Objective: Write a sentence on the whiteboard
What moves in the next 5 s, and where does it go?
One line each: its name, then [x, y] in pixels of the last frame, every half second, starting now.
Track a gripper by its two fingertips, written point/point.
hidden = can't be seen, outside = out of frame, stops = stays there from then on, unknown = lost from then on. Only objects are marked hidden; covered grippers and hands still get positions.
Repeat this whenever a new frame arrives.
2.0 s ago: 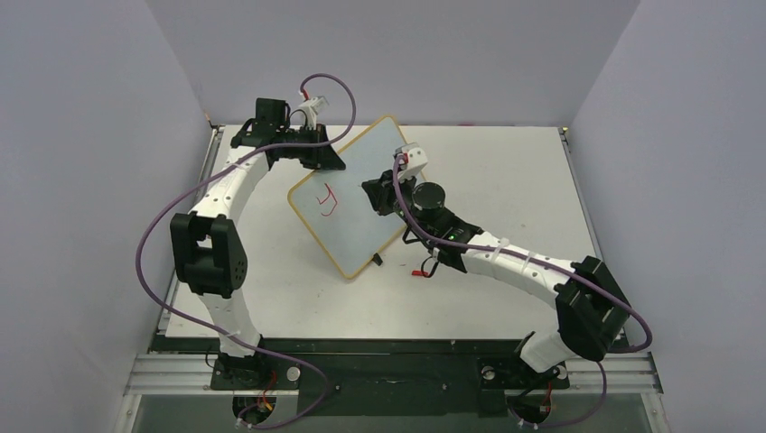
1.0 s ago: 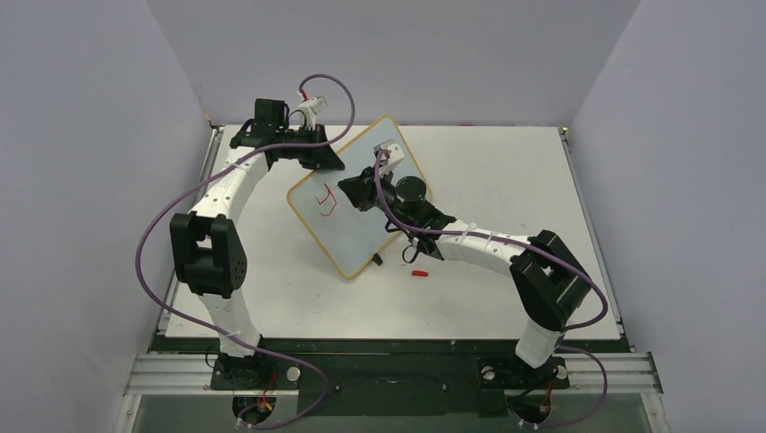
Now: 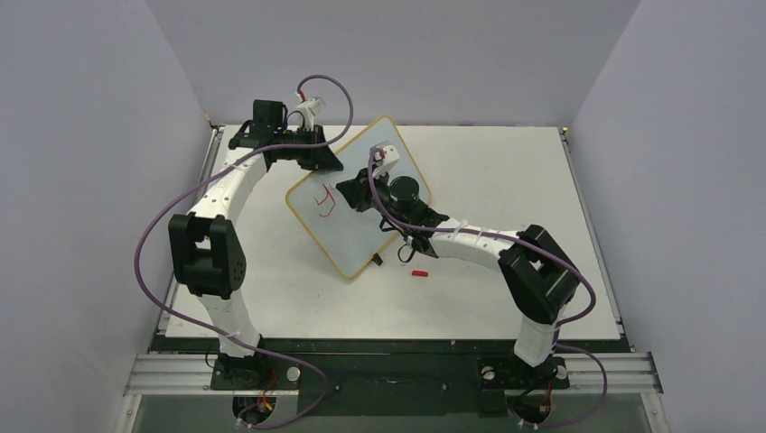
red marker: [341, 188] [345, 193] [347, 177] [338, 182] [344, 184] [350, 183] [348, 178] [350, 181] [354, 186] [353, 171] [354, 172]
robot's right gripper: [338, 185]/[341, 184] [344, 192]/[347, 190] [343, 173]/[346, 172] [335, 177]/[338, 176] [336, 184]/[339, 182] [351, 176]/[355, 175] [345, 173]/[349, 172] [346, 177]/[350, 175] [351, 184]/[355, 183] [349, 165]/[352, 164] [349, 166]/[353, 165]

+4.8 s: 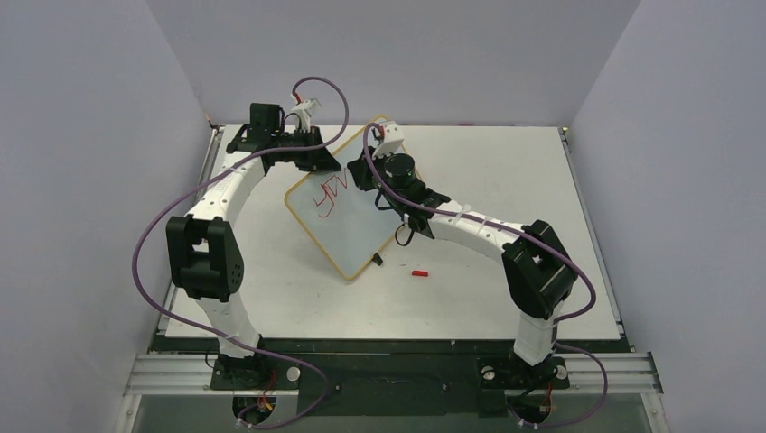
red marker: [353, 169] [357, 179] [371, 184] [388, 175] [390, 174] [386, 175] [381, 175] [371, 170] [360, 157] stops
robot's right gripper: [349, 165]/[352, 164] [352, 174]/[356, 173] [366, 188]/[369, 187] [386, 168]/[390, 167] [387, 168]/[391, 167] [384, 171]/[387, 169] [378, 172]/[382, 170] [367, 167]/[371, 166] [356, 153]/[359, 152] [350, 148]/[353, 147] [351, 155]/[354, 154]

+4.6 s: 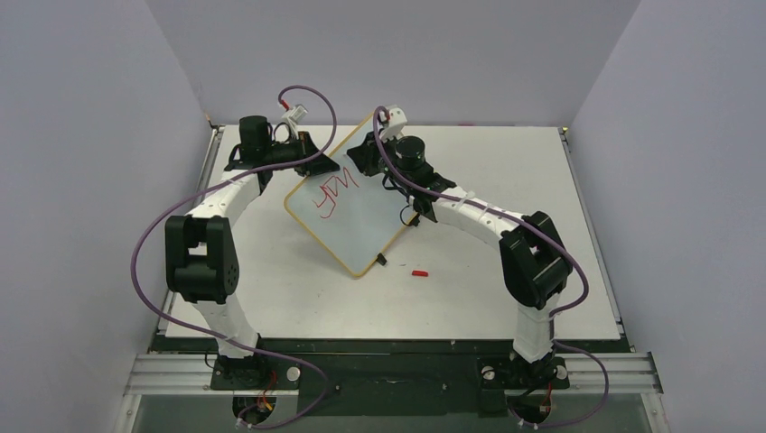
red marker: [353, 154] [360, 152] [367, 150] [371, 150] [364, 154] [361, 155] [366, 161] [371, 166] [369, 159] [367, 151] [369, 153]
robot's right gripper: [350, 151]/[353, 149] [351, 161]/[355, 160] [363, 148]/[366, 147] [366, 147]/[369, 147] [357, 148]/[360, 147] [357, 153]/[360, 153] [363, 162]/[366, 161] [368, 166]/[371, 165] [365, 155]/[368, 155] stops

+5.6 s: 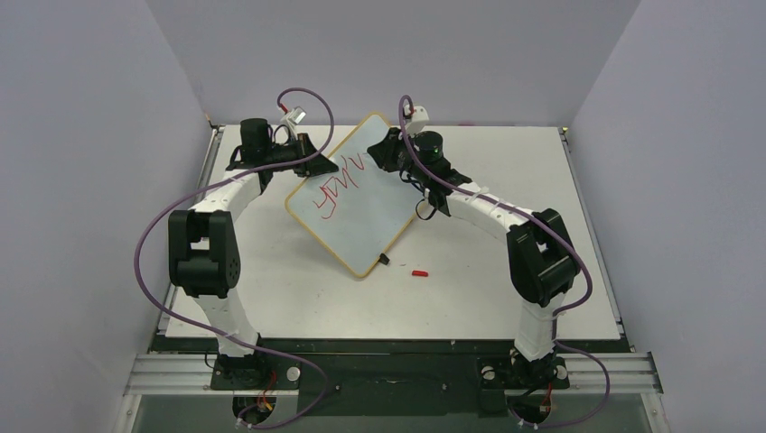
red marker: [373, 152] [376, 153] [381, 144] [379, 142] [376, 150] [377, 157] [386, 148] [401, 145] [404, 161] [402, 184] [400, 189]
robot's right gripper: [370, 149]/[373, 149] [373, 151]/[376, 151] [378, 141]/[381, 141] [375, 140]/[379, 140] [368, 146]/[371, 146] [374, 157]/[377, 156] [384, 144]/[387, 144] [399, 135]/[402, 134] [403, 171]/[407, 171] [398, 181]/[402, 181] [396, 184]/[400, 183]

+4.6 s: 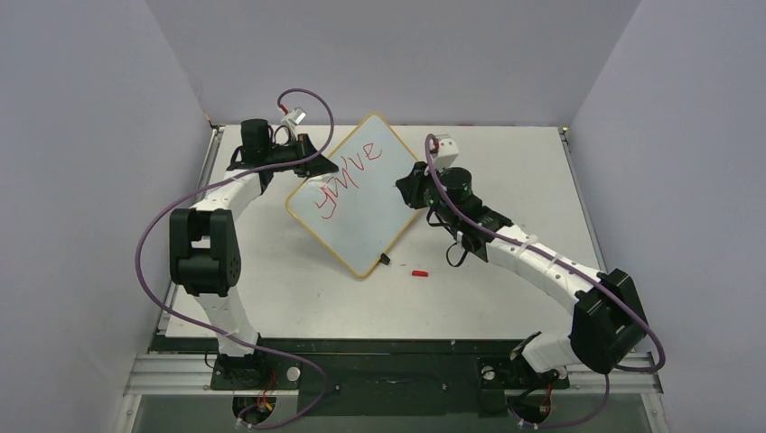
red marker: [402, 185] [399, 190] [380, 205] [362, 219] [355, 223] [347, 228] [344, 232] [346, 234] [347, 228] [347, 227] [351, 236]
robot's right gripper: [398, 182]/[401, 181] [395, 186]/[398, 186] [381, 202]/[384, 201] [358, 215]/[361, 214] [350, 226]/[353, 224] [341, 225]/[344, 223] [340, 230]/[343, 229] [343, 231]/[347, 229] [345, 224]/[348, 223] [344, 223]/[347, 221] [349, 231]/[352, 229]

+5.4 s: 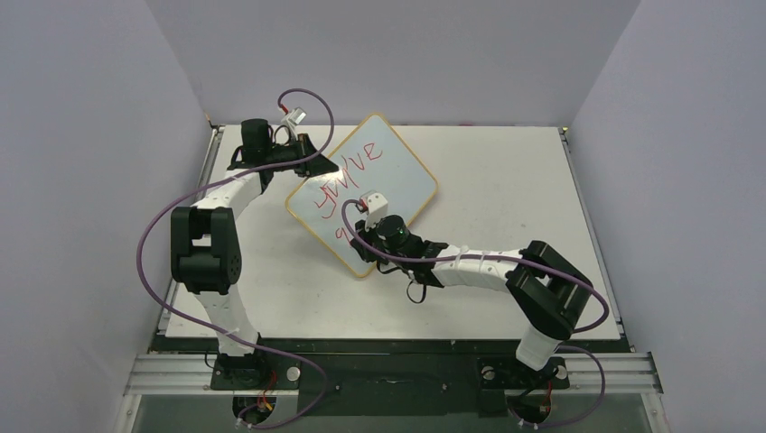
red marker: [354, 244] [350, 241] [347, 231] [356, 218] [352, 221] [353, 225] [356, 228] [356, 220] stops
robot's right gripper: [352, 241]/[356, 239] [346, 244]/[349, 241] [342, 228]/[345, 226] [352, 213]/[355, 211] [348, 217]/[351, 215] [350, 222]/[353, 220] [355, 226]/[358, 224] [351, 214]/[354, 212] stops

